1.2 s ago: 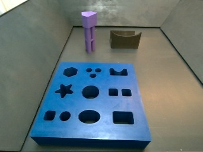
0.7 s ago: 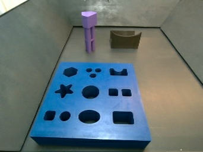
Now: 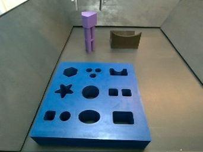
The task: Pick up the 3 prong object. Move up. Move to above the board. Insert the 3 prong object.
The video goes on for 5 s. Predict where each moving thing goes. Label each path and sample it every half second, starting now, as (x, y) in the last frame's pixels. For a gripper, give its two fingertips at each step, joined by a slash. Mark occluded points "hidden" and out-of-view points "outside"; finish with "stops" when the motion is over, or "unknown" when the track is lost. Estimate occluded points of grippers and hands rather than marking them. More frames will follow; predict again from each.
purple three-prong peg: (90, 31) (90, 31) (90, 31) (90, 31) (90, 31) (89, 31) (89, 31) (89, 29) (89, 18) (91, 5) (93, 1)
gripper: (100, 11)/(79, 11) (100, 15)/(78, 15) (100, 21)/(78, 21) (99, 23)/(78, 24) (99, 23)/(78, 23) (94, 23)/(84, 23) (95, 23)/(86, 23) (95, 23)/(86, 23) (95, 9)/(85, 10) outside outside

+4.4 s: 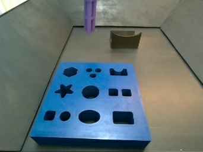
purple three-prong peg: (90, 5) (92, 2) (95, 0) (97, 0) (99, 4) (97, 21) (95, 33) (95, 42) (96, 47) (96, 53) (96, 56)
gripper: outside outside outside outside outside (107, 7)/(91, 7) (106, 17)/(89, 18) (104, 33)/(89, 34) (107, 36)/(92, 37) (106, 45)/(92, 46) (103, 48)/(90, 49)

